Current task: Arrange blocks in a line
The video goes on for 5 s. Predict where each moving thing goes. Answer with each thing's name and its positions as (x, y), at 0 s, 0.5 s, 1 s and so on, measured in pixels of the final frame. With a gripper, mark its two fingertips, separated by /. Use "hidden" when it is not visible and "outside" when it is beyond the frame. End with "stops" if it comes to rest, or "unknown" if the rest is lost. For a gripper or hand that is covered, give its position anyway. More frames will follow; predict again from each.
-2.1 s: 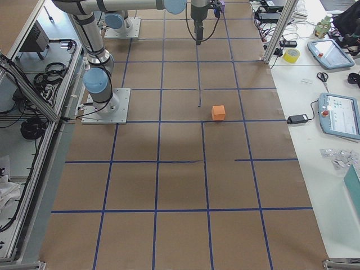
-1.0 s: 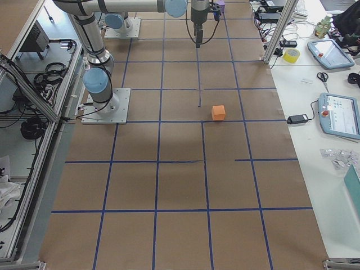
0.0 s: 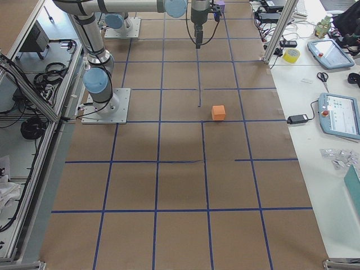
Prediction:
orange block: (218, 113) (218, 113) (218, 113) (218, 113) (218, 113) (218, 113) (218, 113) (219, 113) (219, 105) (219, 80) (217, 60)
robot's right gripper: (196, 37)/(198, 48) (199, 51)/(200, 60) (211, 71)/(214, 82) (218, 88)/(223, 100) (221, 101)/(226, 113) (220, 105)/(224, 117) (219, 106)/(222, 118) (218, 108)/(221, 120) (221, 107)/(222, 115) (222, 80)/(222, 87) (220, 60)/(219, 66)

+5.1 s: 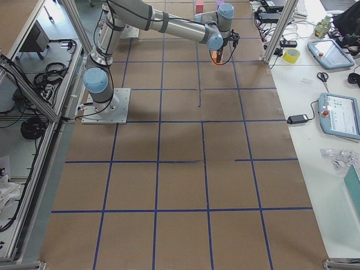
robot's left gripper: outside outside outside outside outside outside outside outside (211, 18)/(214, 26) (215, 41)/(218, 49) (215, 52)/(217, 59)
robot's right gripper: (219, 58)/(218, 64) (216, 51)/(215, 57) (214, 51)/(213, 57) (213, 52)/(213, 57) (212, 51)/(213, 58) (215, 45)/(216, 54) (215, 35)/(217, 45) (215, 42)/(216, 53) (214, 43)/(217, 53) (205, 43)/(208, 53) (203, 39)/(205, 50)

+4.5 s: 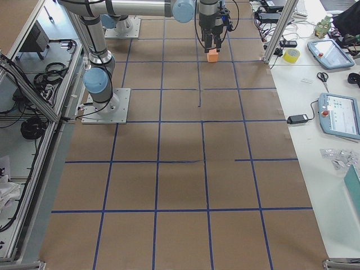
robot's left gripper: (215, 42)/(218, 49) (214, 52)/(217, 59) (217, 49)/(218, 53) (223, 24)/(225, 29) (219, 3)/(221, 7) outside/(216, 2) (215, 2)/(216, 5) (214, 2)/(215, 5) (213, 3)/(214, 6) (212, 6)/(213, 9) (212, 6)/(212, 9)

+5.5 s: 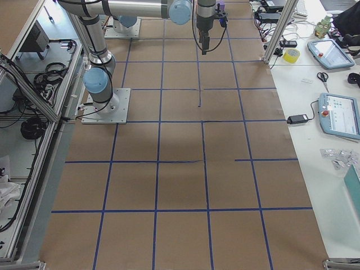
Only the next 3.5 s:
robot's left gripper: (212, 6)/(212, 9) (211, 6)/(212, 9) (212, 1)/(213, 7) outside outside outside outside outside
robot's right gripper: (201, 44)/(204, 55) (201, 44)/(204, 55) (201, 42)/(203, 53) (197, 40)/(199, 51) (195, 40)/(197, 51) stops

